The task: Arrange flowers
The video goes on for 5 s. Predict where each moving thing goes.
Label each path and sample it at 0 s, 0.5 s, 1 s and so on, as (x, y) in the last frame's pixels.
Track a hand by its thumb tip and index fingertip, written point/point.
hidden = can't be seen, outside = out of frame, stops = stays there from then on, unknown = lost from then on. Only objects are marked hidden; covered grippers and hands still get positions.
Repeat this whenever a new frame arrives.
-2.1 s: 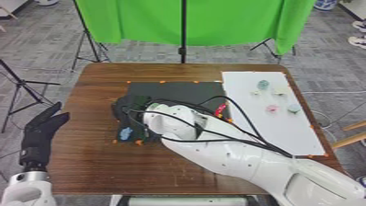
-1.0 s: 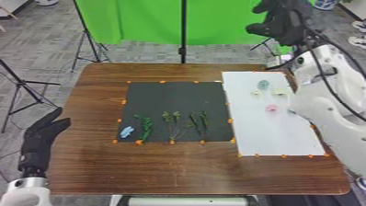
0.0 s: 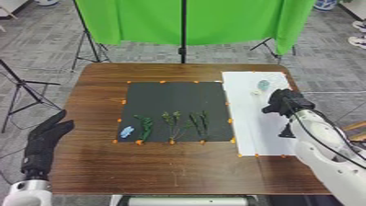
pale blue rose: hidden hidden hidden (294, 109) (294, 109) (294, 109) (294, 109) hidden (294, 109) (277, 97) (255, 82)
left hand: (73, 122)/(66, 111) (76, 122)/(69, 110) (80, 121)/(73, 109) (83, 120)/(76, 108) (85, 119)/(78, 107) (87, 118)/(80, 106) (86, 119)/(79, 107) (84, 119)/(77, 107) (82, 121)/(76, 108) stops
right hand: (262, 111)/(269, 105) (226, 96)/(228, 90) (189, 81)/(188, 76) (155, 75)/(152, 70) (138, 104)/(133, 99) (140, 106)/(136, 101) (140, 107)/(136, 98) (191, 54)/(198, 39) (267, 73)/(280, 68) (268, 77)/(278, 74) (249, 72)/(256, 67)

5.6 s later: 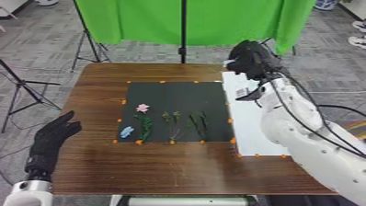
pale blue rose: (229, 64) (184, 94) (173, 99) (170, 102) hidden hidden (168, 111) stops
small cream flower: hidden (256, 92) (256, 92) (256, 92) (256, 92) (256, 92) (256, 92) hidden (256, 92) (255, 91) (246, 86)
right hand: (226, 66)/(229, 60) (183, 97)/(182, 90) (172, 101)/(173, 95) (167, 106)/(168, 100) (164, 110)/(166, 103) (165, 110)/(167, 103) (168, 105)/(169, 98) (221, 68)/(232, 56) (248, 87)/(256, 77) (254, 96)/(257, 89) (246, 88)/(249, 81)

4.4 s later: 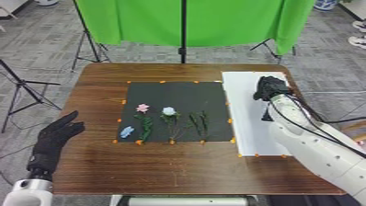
small cream flower: (256, 92) (254, 88) (213, 78) (191, 98) (181, 109) (181, 112) hidden hidden (184, 117) stops
right hand: (254, 98)/(257, 90) (254, 90)/(257, 84) (214, 80)/(216, 73) (193, 101)/(193, 93) (183, 112)/(182, 104) (180, 114)/(183, 106) (178, 114)/(183, 105) (174, 116)/(181, 107) (172, 118)/(180, 108) (172, 119)/(179, 109) (186, 92)/(193, 81)

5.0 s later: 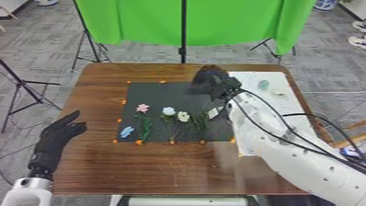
large cream flower: (279, 90) hidden (279, 90) (271, 83) (262, 76) (215, 87) (192, 99) (193, 105) (194, 107) (197, 109) (199, 106)
right hand: (186, 92)/(193, 81) (255, 83)/(265, 73) (279, 96)/(284, 87) (271, 87)/(275, 79) (263, 78)/(266, 71) (217, 88)/(215, 82) (195, 99)/(191, 93) (196, 104)/(191, 98) (198, 107)/(191, 100) (202, 110)/(194, 102) (206, 108)/(199, 99)

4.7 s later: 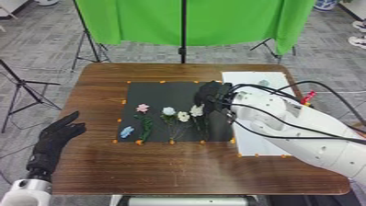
large cream flower: (198, 110) (200, 103) (202, 104) (201, 109) (200, 107) (198, 109) stops
round teal flower: (263, 85) hidden hidden (263, 85) hidden hidden hidden hidden hidden hidden (241, 91)
right hand: (204, 111)/(196, 103) (207, 106)/(200, 97) (209, 107)/(202, 98) (208, 113)/(202, 105) (210, 104)/(205, 95) (216, 90)/(214, 79) (221, 77)/(224, 63) (239, 82)/(245, 70) (256, 90)/(261, 81) (255, 92)/(257, 85) (243, 93)/(245, 86)

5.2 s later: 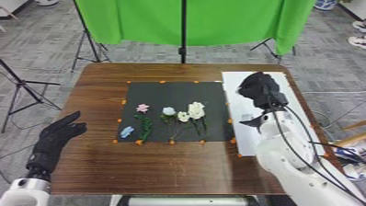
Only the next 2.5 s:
round teal flower: (241, 91) (222, 114) (213, 118) (210, 122) stops
left hand: (86, 125)/(80, 112) (88, 126)/(82, 113) (89, 126)/(84, 113) (90, 126)/(85, 113) (93, 122)/(89, 109) (94, 119)/(91, 106)
right hand: (238, 93)/(241, 86) (221, 116)/(224, 109) (212, 118)/(217, 113) (210, 118)/(217, 112) (235, 108)/(244, 91) (250, 101)/(260, 78)

